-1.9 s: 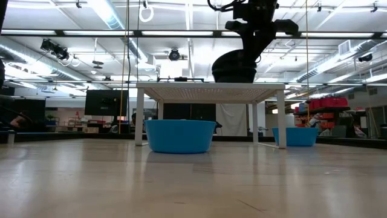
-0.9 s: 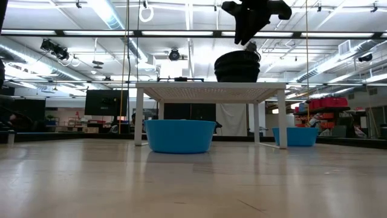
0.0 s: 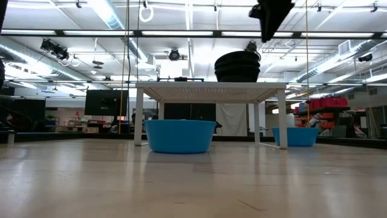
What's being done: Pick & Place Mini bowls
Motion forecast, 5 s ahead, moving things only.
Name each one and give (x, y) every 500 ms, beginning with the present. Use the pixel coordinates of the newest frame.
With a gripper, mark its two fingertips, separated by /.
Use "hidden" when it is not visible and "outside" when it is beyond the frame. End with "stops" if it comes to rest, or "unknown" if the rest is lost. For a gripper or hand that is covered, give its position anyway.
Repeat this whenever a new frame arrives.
robot's right gripper: (267, 41)/(264, 43) (290, 18)/(291, 24) (311, 0)/(316, 7) (380, 6)/outside outside outside outside outside outside outside outside

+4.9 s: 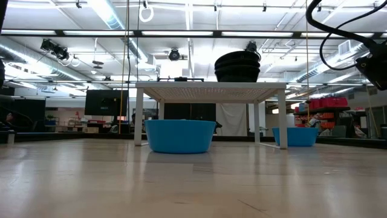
robot's right gripper: outside outside outside (384, 36)/(384, 36) (317, 1)/(317, 1) outside outside outside outside outside outside

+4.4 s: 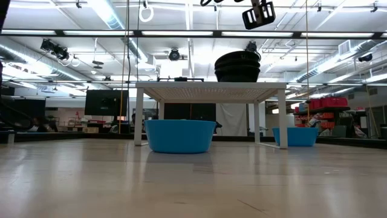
blue bowl: hidden hidden hidden (169, 3) (163, 11) (168, 24) (176, 37) (181, 53) (182, 76) (178, 79) (178, 79)
robot's left gripper: outside outside outside outside outside (159, 18)/(159, 18) (163, 32)/(162, 32) (170, 51)/(170, 51) (173, 77)/(173, 77) (172, 80)/(169, 79) (183, 49)/(180, 47)
robot's right gripper: outside outside outside outside/(211, 7) outside outside outside outside outside outside outside

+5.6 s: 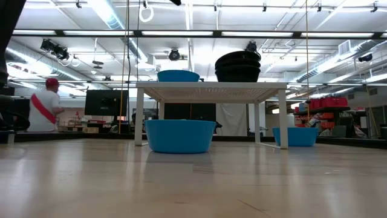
blue bowl: (295, 136) (295, 136) (295, 136) (295, 136) (295, 136) (295, 136) (295, 136) (295, 136) (295, 136) (298, 137) (307, 134)
robot's left gripper: (179, 6)/outside outside outside outside outside outside outside outside outside stops
robot's right gripper: outside outside outside (306, 16)/(306, 31) (289, 45)/(299, 49) (286, 62)/(299, 63) (281, 89)/(297, 89) (307, 113)/(326, 112) (304, 129)/(326, 131) (315, 142)/(335, 144) (326, 142)/(327, 142)

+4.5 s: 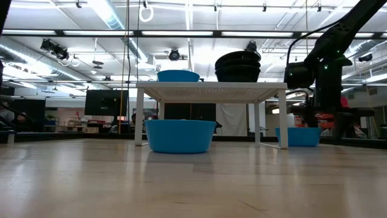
blue bowl: (298, 137) (307, 134) (313, 96) (299, 34) (268, 6) (235, 3) (213, 1) hidden hidden hidden hidden
robot's right gripper: (315, 142)/(335, 144) (326, 142)/(327, 142) (330, 108)/(330, 108) (311, 44)/(311, 44) (278, 19)/(278, 19) (243, 19)/(243, 19) (218, 10)/(218, 10) outside outside outside outside

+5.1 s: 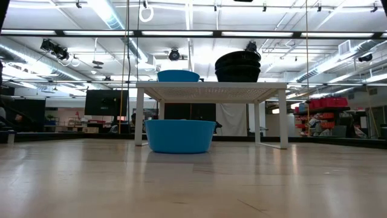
blue bowl: hidden (167, 2) (175, 15) (178, 35) (184, 58) (180, 72) stops
robot's left gripper: outside outside outside (174, 27)/(173, 27) (180, 52)/(180, 52) (178, 68)/(178, 68) (176, 64)/(174, 62) (178, 37)/(177, 35) (175, 22)/(173, 16) (169, 12)/outside (172, 5)/outside
robot's right gripper: outside outside outside outside outside outside outside outside outside outside (261, 3)/(260, 13)

